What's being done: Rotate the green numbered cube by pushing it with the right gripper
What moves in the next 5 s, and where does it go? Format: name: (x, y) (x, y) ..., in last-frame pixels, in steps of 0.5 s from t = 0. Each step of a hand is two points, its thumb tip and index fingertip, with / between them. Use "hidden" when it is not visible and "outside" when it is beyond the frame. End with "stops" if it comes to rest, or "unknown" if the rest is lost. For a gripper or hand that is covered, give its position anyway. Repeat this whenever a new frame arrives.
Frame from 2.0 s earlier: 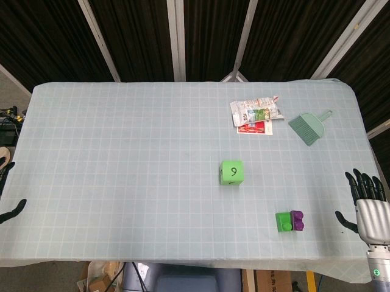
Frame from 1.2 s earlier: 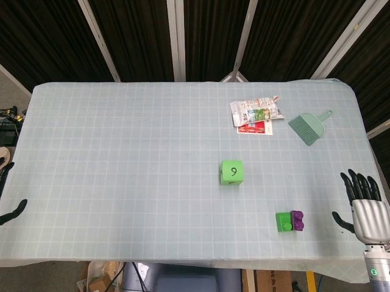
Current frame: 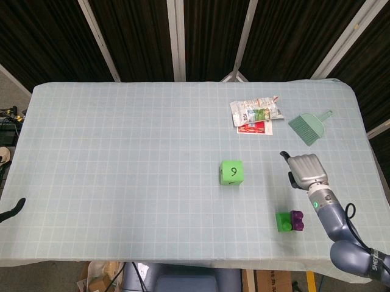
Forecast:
green numbered cube: (232, 173) (232, 173) (232, 173) (229, 172) (227, 170) (218, 169) (209, 169) (207, 167) (210, 165) stops
left robot hand: (24, 199)/(10, 162) (20, 198)/(0, 164) stops
right robot hand: (290, 173)/(282, 153) (268, 179)/(260, 162) (255, 181)/(248, 165) (247, 179)/(240, 163) (243, 175)/(236, 159) (230, 172)/(222, 156) (217, 172)/(208, 155) (215, 169)/(206, 151) (219, 167)/(210, 150) (221, 180)/(210, 162) (231, 192)/(219, 175)

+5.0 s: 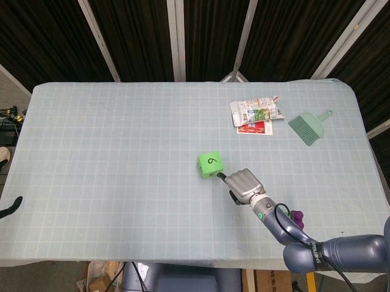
green numbered cube: (210, 165) (210, 165) (210, 163) (210, 161) (210, 160) (212, 158) (208, 156) (203, 153) stops
left robot hand: (21, 197)/(0, 164) (21, 197)/(0, 164) (20, 197)/(0, 164) (20, 197)/(0, 164) (20, 197)/(0, 164) (20, 197)/(0, 164) (21, 196)/(0, 164) (21, 196)/(0, 164) (21, 196)/(0, 164) (22, 197)/(1, 163) (23, 198)/(8, 162)
right robot hand: (231, 192)/(219, 175) (233, 189)/(223, 173) (231, 185)/(220, 168) (229, 181)/(219, 164) (231, 178)/(221, 162) (233, 173)/(224, 158) (230, 171)/(221, 155) (224, 165)/(216, 150) (227, 160)/(219, 145) (258, 159)/(253, 131) (309, 186)/(314, 149)

